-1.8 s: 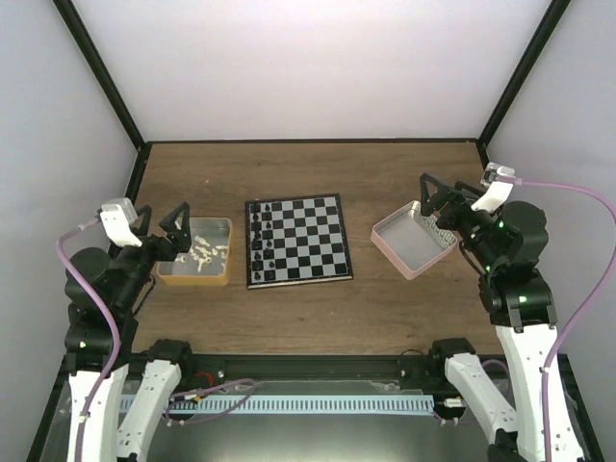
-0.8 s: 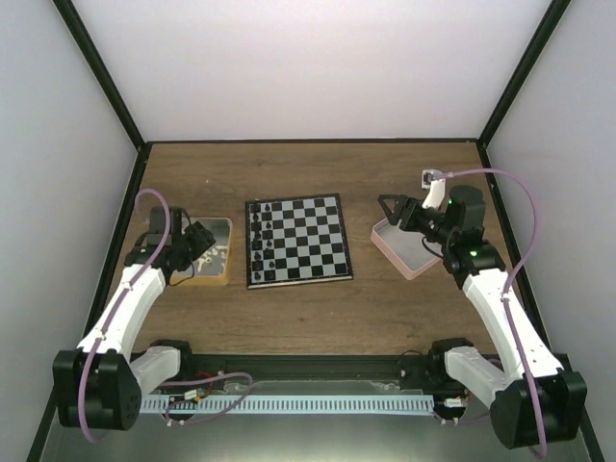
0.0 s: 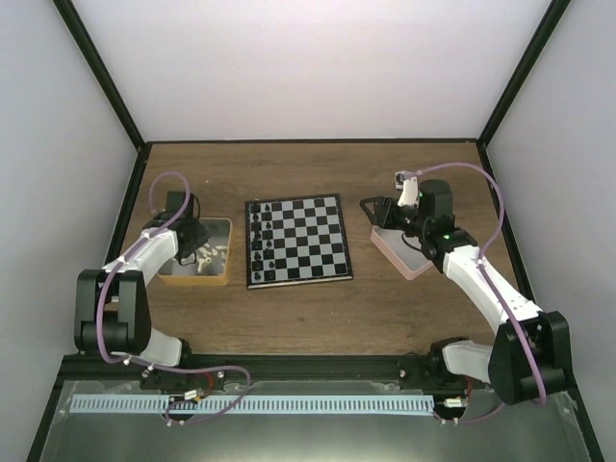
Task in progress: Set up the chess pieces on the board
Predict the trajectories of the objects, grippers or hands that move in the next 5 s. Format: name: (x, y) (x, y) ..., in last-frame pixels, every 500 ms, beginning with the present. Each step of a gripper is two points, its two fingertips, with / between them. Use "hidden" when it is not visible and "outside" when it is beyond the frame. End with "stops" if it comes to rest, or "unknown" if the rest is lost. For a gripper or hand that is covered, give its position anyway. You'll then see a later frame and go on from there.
tall white chess piece: hidden hidden hidden hidden (277, 213) (299, 212) (321, 212) (321, 219) (322, 233) (325, 252) (320, 253)
left gripper: (196, 244)/(204, 246) (216, 235)/(222, 238) (235, 225)/(239, 230) (254, 215)/(257, 222) (274, 205)/(275, 214) (296, 205)/(296, 214) (318, 206)/(318, 214) (319, 214)/(318, 222) (312, 220)/(310, 229) (300, 225)/(296, 234) (296, 223)/(295, 232)
right gripper: (361, 202)/(379, 198) (353, 208)/(368, 203) (345, 214)/(356, 208) (337, 219)/(345, 213) (329, 225)/(333, 217) (326, 224)/(329, 216) (324, 222)/(325, 215) (323, 222)/(323, 214) (323, 232)/(323, 224) (325, 251)/(325, 242) (320, 255)/(321, 247)

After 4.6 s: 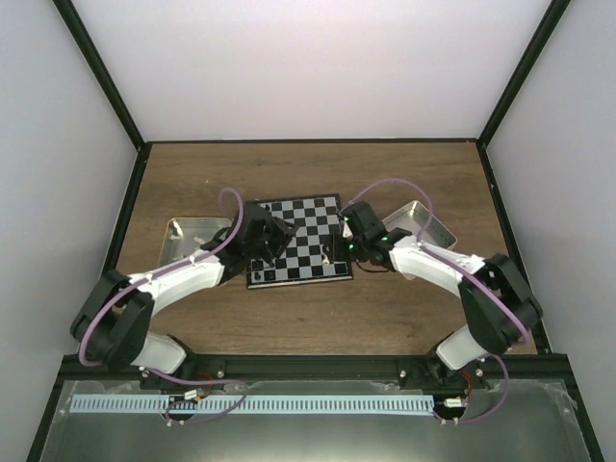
tall white chess piece: (325, 257) (318, 252) (311, 247) (303, 243) (291, 253) (288, 255) (286, 247) (282, 235) hidden hidden hidden
left gripper: (296, 226)/(293, 235) (296, 222)/(296, 232) (295, 219)/(299, 228) (295, 215)/(302, 225) (292, 237)/(291, 248) (293, 248)/(288, 257) (290, 241)/(285, 249) (301, 230)/(297, 240) (332, 238)/(327, 247) (340, 238)/(336, 247) (342, 239)/(338, 248)
right gripper: (325, 256)/(325, 247) (318, 255)/(319, 247) (310, 253)/(313, 246) (302, 252)/(307, 245) (292, 261)/(295, 252) (288, 263)/(292, 253) (296, 260)/(302, 249) (330, 251)/(338, 239) (373, 249)/(382, 226) (387, 249)/(399, 228) (387, 249)/(399, 228)

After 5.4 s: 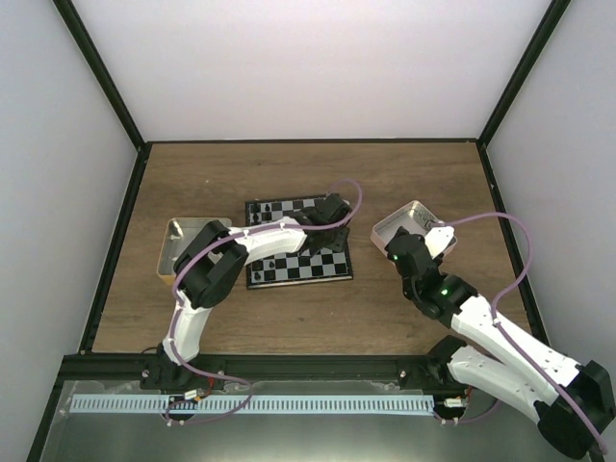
left gripper: (343, 238)/(338, 249) (288, 225)/(286, 238) (243, 230)/(240, 241) (223, 252)/(216, 258) (222, 249)/(215, 254) (230, 231)/(224, 239) (278, 214)/(272, 222) (312, 207)/(306, 214) (325, 207)/(317, 212) stops
right gripper: (388, 250)/(399, 229) (363, 251)/(369, 231) (343, 250)/(345, 230) (335, 246)/(337, 228) (334, 246)/(336, 228) (338, 247)/(340, 227) (358, 248)/(361, 225) (368, 251)/(372, 228) (369, 256)/(373, 234) (370, 259)/(375, 236) (374, 262)/(378, 238)

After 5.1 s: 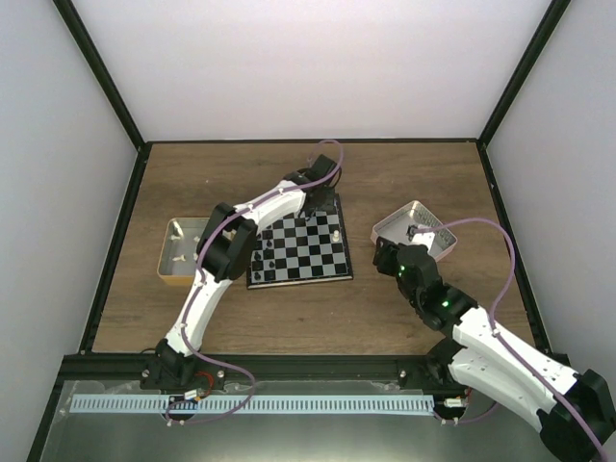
white chess pawn: hidden hidden hidden (203, 243) hidden hidden (230, 225) (254, 224) (285, 224) (294, 232) (295, 233)
left gripper: (328, 204)/(320, 209) (314, 197)/(303, 201) (261, 204)/(249, 209) (212, 230)/(202, 237) (209, 240)/(201, 246) (207, 243)/(200, 248) (220, 229)/(217, 236) (252, 219)/(250, 227) (284, 218)/(282, 227) (294, 227)/(291, 235) (296, 228)/(293, 236)
right gripper: (375, 263)/(379, 239) (371, 263)/(374, 240) (358, 260)/(361, 239) (348, 255)/(353, 236) (347, 254)/(351, 235) (344, 253)/(348, 235) (333, 245)/(332, 229) (318, 241)/(314, 228) (305, 245)/(299, 232) (302, 243)/(298, 233) (300, 240)/(297, 232)

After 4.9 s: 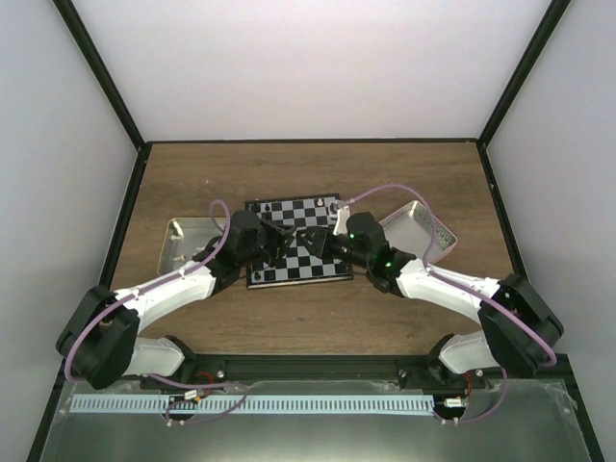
left gripper: (295, 228)/(293, 236) (296, 228)/(293, 237) (297, 227)/(293, 238) (292, 230)/(289, 242) (285, 234)/(282, 247) (278, 238)/(276, 251) (271, 243)/(270, 256) (271, 244)/(269, 257) (272, 245)/(270, 258) (271, 246)/(269, 258) (267, 245)/(266, 259)
right gripper: (300, 240)/(297, 232) (298, 239)/(297, 233) (297, 239)/(297, 233) (299, 236)/(302, 231) (303, 231)/(307, 228) (306, 227)/(312, 226) (310, 223)/(317, 223) (311, 222)/(319, 222) (312, 221)/(320, 221) (314, 227)/(322, 227) (313, 231)/(320, 230)

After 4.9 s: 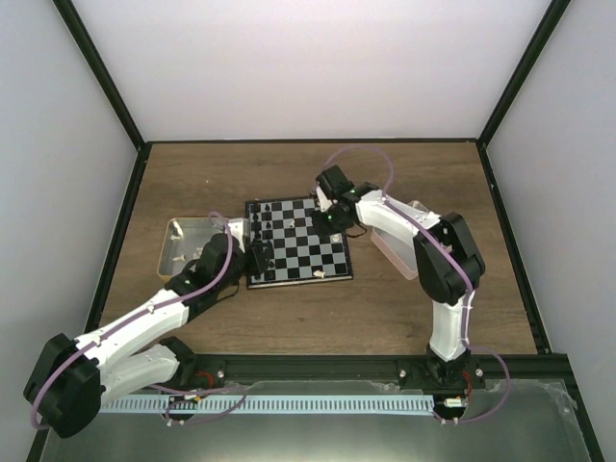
left gripper: (269, 246)/(268, 259) (257, 240)/(261, 259) (254, 238)/(259, 259) (256, 240)/(260, 260) (257, 241)/(261, 263) (256, 242)/(261, 263) (269, 242)/(269, 260) (288, 236)/(285, 251) (295, 233)/(292, 242) (295, 230)/(292, 238) (294, 228)/(291, 236)
right gripper: (317, 232)/(324, 231) (296, 227)/(303, 226) (295, 221)/(302, 221) (297, 224)/(305, 224) (297, 230)/(304, 230) (296, 238)/(303, 239) (306, 247)/(307, 240) (304, 244)/(303, 236) (297, 241)/(298, 234) (304, 244)/(303, 234) (317, 248)/(312, 235)

